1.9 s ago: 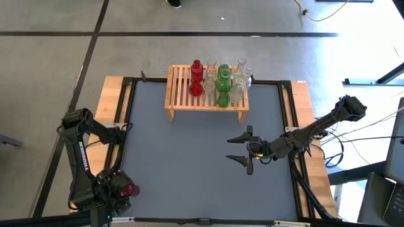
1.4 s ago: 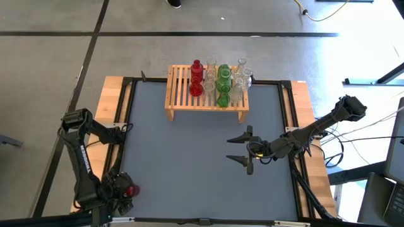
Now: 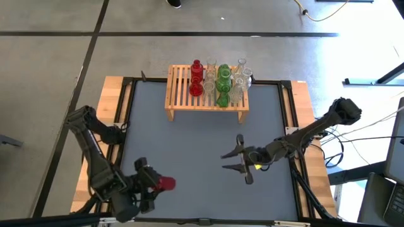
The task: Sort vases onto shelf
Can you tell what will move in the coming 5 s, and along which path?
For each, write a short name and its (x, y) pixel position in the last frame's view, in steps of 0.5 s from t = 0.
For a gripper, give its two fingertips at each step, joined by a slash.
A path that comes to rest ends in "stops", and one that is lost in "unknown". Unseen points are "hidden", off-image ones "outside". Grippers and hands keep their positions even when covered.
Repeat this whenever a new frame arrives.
red glass vase: (162, 184) (177, 177) (184, 175) (189, 173) (191, 169) (191, 157) (187, 131) (185, 113) (189, 103) (193, 97) (195, 95)
robot's left gripper: (161, 178)/(163, 190) (177, 169)/(179, 182) (182, 168)/(184, 182) (190, 165)/(191, 179) (196, 161)/(197, 175) (196, 153)/(197, 167) (189, 124)/(192, 137) (188, 109)/(191, 120) (189, 94)/(192, 105) (194, 91)/(198, 101) (195, 90)/(199, 98)
robot's right gripper: (222, 165)/(221, 157) (213, 171)/(212, 170) (203, 175)/(203, 175) (202, 174)/(202, 174) (202, 173)/(202, 172) (205, 171)/(205, 171) (212, 169)/(212, 169) stops

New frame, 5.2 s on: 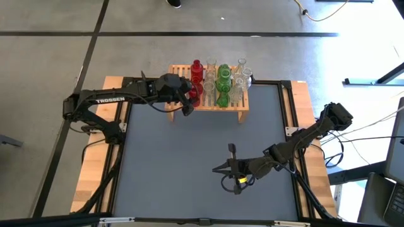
robot's left gripper: (195, 90)/(199, 99) (195, 89)/(200, 100) (195, 86)/(200, 98) (186, 78)/(191, 91) (176, 116)/(176, 128) (170, 143)/(169, 145) (167, 134)/(166, 136) (163, 133)/(163, 135) (162, 135)/(162, 137) (160, 137)/(159, 139) (158, 136)/(157, 137)
robot's right gripper: (213, 170)/(213, 170) (213, 170)/(213, 170) (213, 170)/(213, 170) (213, 170)/(213, 170) (213, 170)/(213, 170) (213, 170)/(213, 170) (212, 168)/(212, 168) (218, 164)/(218, 164) (227, 149)/(227, 149) (236, 144)/(236, 144) (241, 142)/(241, 141)

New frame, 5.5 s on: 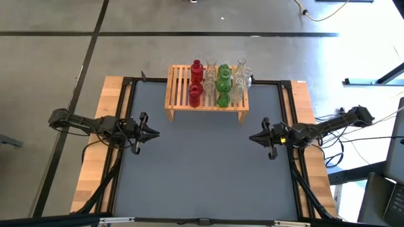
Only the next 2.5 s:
robot's right gripper: (249, 138)/(249, 138) (253, 129)/(253, 129) stops

